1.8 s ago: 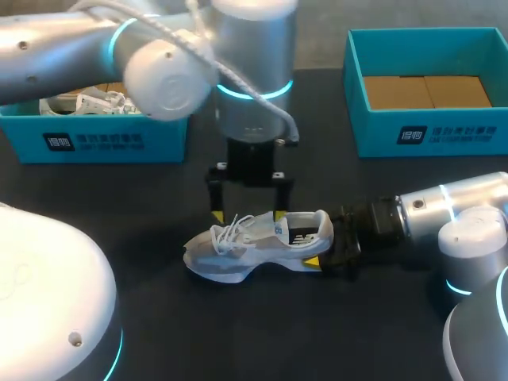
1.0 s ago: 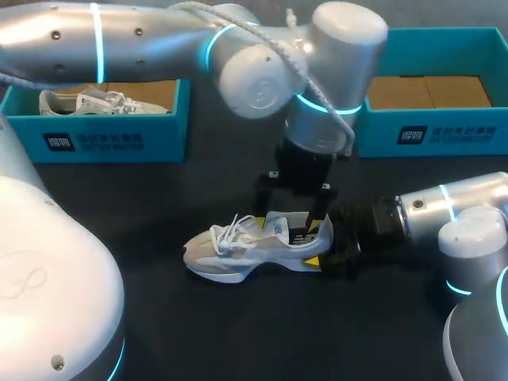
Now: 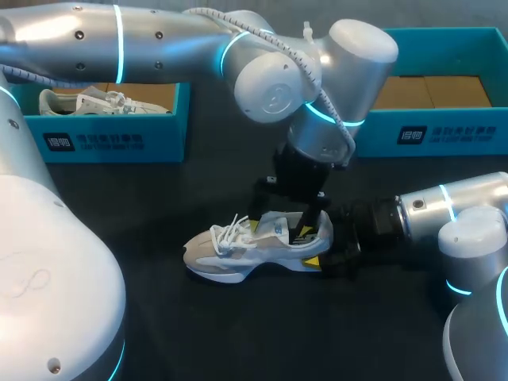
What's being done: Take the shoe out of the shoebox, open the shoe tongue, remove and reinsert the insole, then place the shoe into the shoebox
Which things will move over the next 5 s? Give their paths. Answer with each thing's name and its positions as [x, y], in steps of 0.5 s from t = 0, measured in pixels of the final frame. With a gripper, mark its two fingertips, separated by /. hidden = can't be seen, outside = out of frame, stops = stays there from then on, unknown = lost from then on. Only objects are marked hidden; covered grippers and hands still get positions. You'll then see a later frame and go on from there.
robot's left gripper: [254, 228]/[295, 231] [246, 229]/[286, 233] [245, 228]/[275, 231] [247, 227]/[266, 228] [251, 224]/[255, 224] [244, 222]/[246, 222] [221, 221]/[223, 221] [202, 228]/[204, 228] [191, 239]/[193, 238] [189, 241]/[196, 238] [175, 228]/[212, 217]

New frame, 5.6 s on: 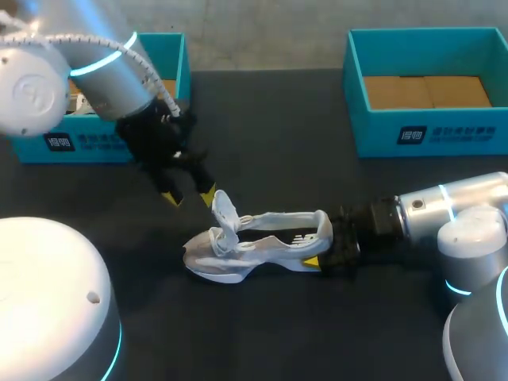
robot's left gripper: [183, 200]/[210, 200] [206, 190]/[207, 190] [219, 195]/[219, 196] [232, 191]/[232, 192] [258, 204]/[258, 204] [279, 219]/[279, 220] [278, 231]/[278, 232] [273, 240]/[273, 240] [272, 252]/[272, 252] [272, 258]/[272, 259] [271, 250]/[272, 259]

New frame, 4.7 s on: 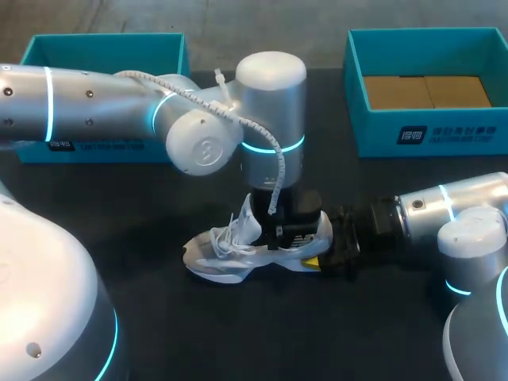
robot's left gripper: [272, 258]/[272, 259] [272, 247]/[273, 258] [272, 240]/[272, 254] [272, 236]/[272, 248] [272, 237]/[272, 239] [269, 233]/[270, 233] [267, 230]/[267, 230] [269, 222]/[269, 222] [265, 218]/[265, 218] [270, 219]/[268, 233] [277, 221]/[276, 234]

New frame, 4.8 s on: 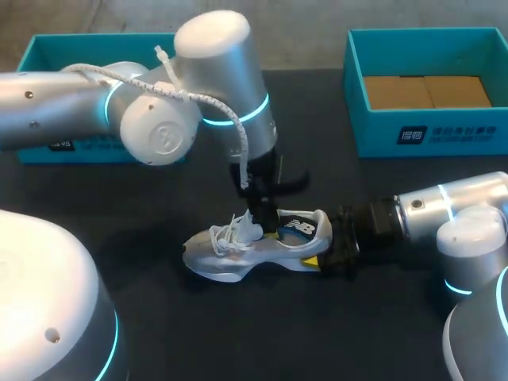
robot's left gripper: [274, 222]/[273, 235] [279, 227]/[278, 241] [284, 232]/[284, 233] [284, 228]/[284, 229] [275, 221]/[275, 221] [271, 218]/[271, 219] [281, 210]/[280, 223] [283, 216]/[283, 229] [287, 217]/[287, 231] [291, 216]/[292, 230] [291, 221]/[292, 234]

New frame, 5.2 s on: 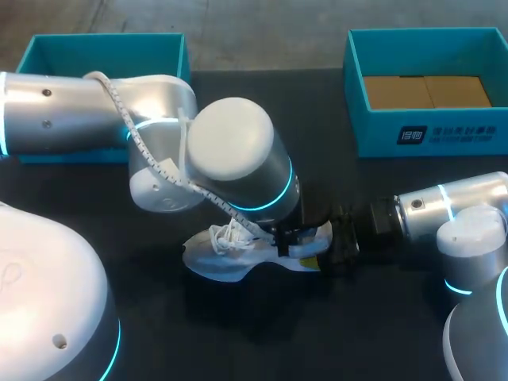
robot's left gripper: [293, 223]/[294, 237] [297, 227]/[297, 235] [301, 227]/[301, 228] [300, 224]/[300, 225] [301, 220]/[302, 238] [298, 222]/[300, 244] [298, 222]/[300, 243] [301, 219]/[303, 237] [297, 213]/[300, 229] [296, 214]/[298, 225] [300, 215]/[301, 222]

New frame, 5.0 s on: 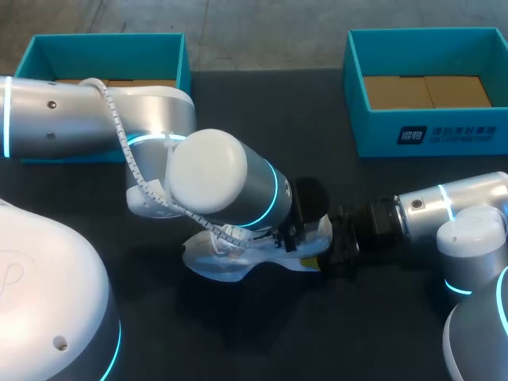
blue and black insole: [268, 234] [269, 233] [276, 226] [285, 215] [294, 196] [302, 177] [309, 157] [303, 152] [314, 143] [338, 114] [333, 102]
robot's left gripper: [300, 215]/[301, 222] [303, 219]/[304, 222] [308, 211]/[309, 214] [318, 198]/[319, 201] [335, 185]/[335, 187] [343, 161]/[343, 163] [336, 125]/[336, 128] [328, 123]/[328, 125] [337, 110]/[337, 112] [356, 70]/[356, 72] [352, 50]/[352, 52]

